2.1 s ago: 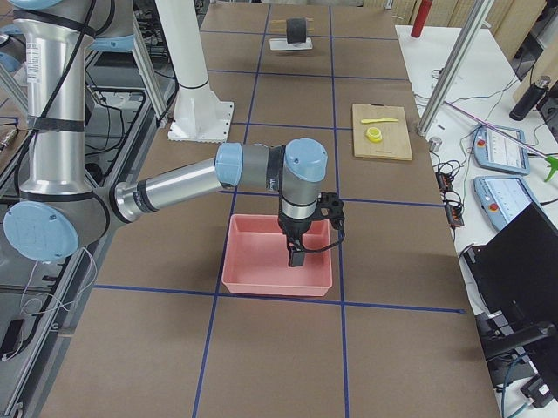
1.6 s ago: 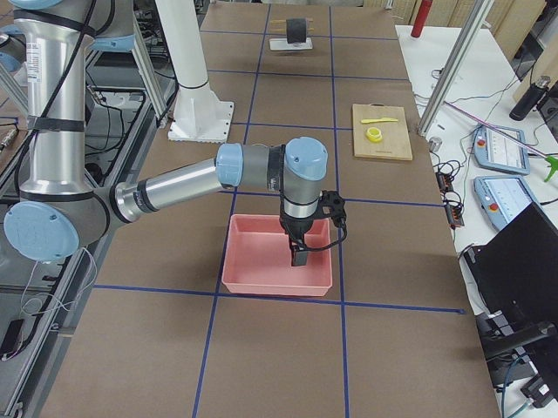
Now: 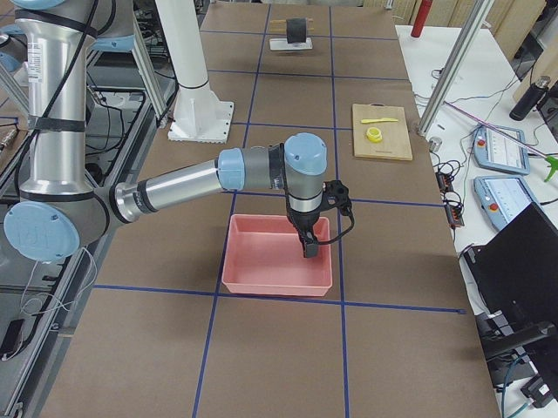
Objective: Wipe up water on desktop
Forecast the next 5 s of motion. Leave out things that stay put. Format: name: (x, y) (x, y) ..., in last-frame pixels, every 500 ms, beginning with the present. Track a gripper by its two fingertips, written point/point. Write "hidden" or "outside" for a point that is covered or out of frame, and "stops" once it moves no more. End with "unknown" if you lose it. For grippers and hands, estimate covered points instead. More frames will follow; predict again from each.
robot's left gripper: outside outside outside/(307, 3) (301, 11)/(302, 17) (298, 17)/(299, 22) (296, 20)/(297, 23) (297, 21)/(297, 22) (296, 21)/(297, 23) (296, 20)/(297, 22) (295, 20)/(296, 21) (293, 18)/(293, 19)
robot's right gripper: (297, 227)/(307, 255) (294, 231)/(303, 259) (294, 219)/(303, 248) (299, 210)/(307, 238) stops

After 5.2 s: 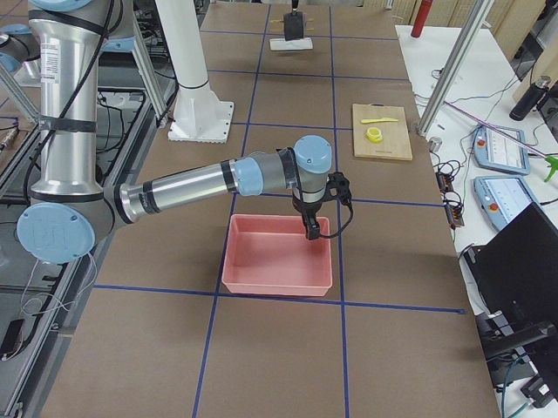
dark grey cloth: (294, 26) (302, 21) (311, 33) (318, 56) (319, 73) (317, 84) (314, 94) (308, 97) (303, 99) (300, 97) (298, 96)
robot's left gripper: (294, 16)/(294, 17) (301, 9)/(301, 9) (313, 22)/(314, 22) (318, 49)/(318, 49) (320, 69)/(320, 69) (318, 79)/(319, 79) (315, 82)/(316, 82) (308, 86)/(308, 86) (302, 87)/(302, 87) stops
robot's right gripper: (301, 210)/(309, 236) (310, 193)/(320, 217) (316, 143)/(328, 162) (305, 106)/(318, 121) (296, 89)/(308, 104) (293, 83)/(306, 97) (287, 82)/(300, 94) (286, 84)/(298, 95) (287, 85)/(297, 94) (288, 86)/(295, 94) (291, 89)/(291, 90)

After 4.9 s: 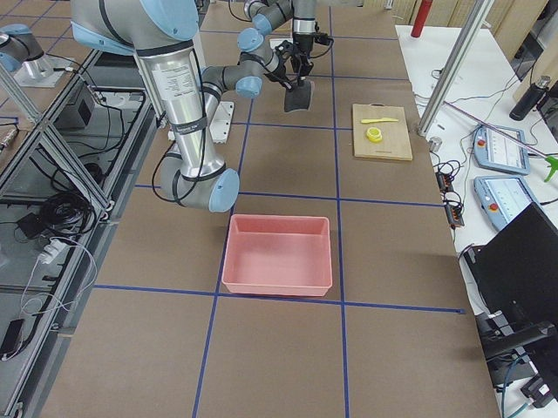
dark grey cloth: (298, 96) (294, 102) (289, 107) (287, 133) (286, 166) (281, 164) (276, 151) (277, 151) (278, 151) (277, 167) (277, 137)
robot's left gripper: (300, 86)/(300, 86) (299, 82)/(303, 83) (314, 48)/(326, 50) (324, 28)/(335, 30) (333, 9)/(342, 12) outside outside outside outside stops
robot's right gripper: (291, 90)/(291, 90) (290, 88)/(291, 89) (285, 98)/(286, 99) (277, 121)/(277, 122) (282, 162)/(282, 163) (276, 181)/(276, 181) (274, 142)/(274, 143) (278, 118)/(278, 119) (278, 144)/(278, 145) (277, 157)/(277, 158) (276, 125)/(276, 126)

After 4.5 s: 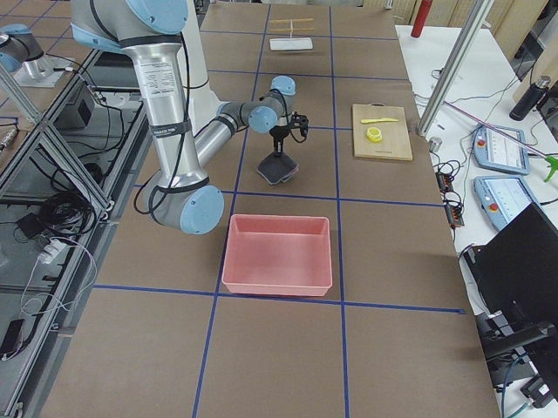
dark grey cloth: (277, 168) (276, 136) (280, 140) (283, 146) (284, 151) (284, 141) (283, 131) (287, 148) (291, 166) (292, 197) (292, 232)
robot's right gripper: (277, 156)/(277, 157) (276, 124)/(276, 125) (278, 128)/(278, 129) (280, 169)/(280, 170) (285, 164)/(285, 165) (282, 124)/(282, 125) (282, 121)/(282, 122) (285, 151)/(285, 152) (291, 159)/(291, 160) (300, 175)/(300, 176) (294, 207)/(295, 209)

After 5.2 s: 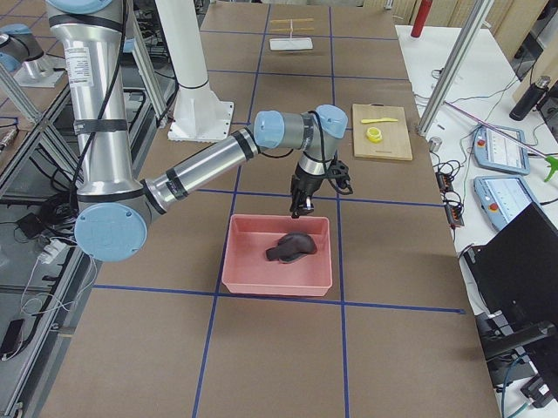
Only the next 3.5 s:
robot's right gripper: (293, 212)/(295, 217) (296, 205)/(301, 228) (301, 209)/(304, 235) (306, 233)/(307, 262) (308, 243)/(312, 273) (311, 241)/(316, 272) stops

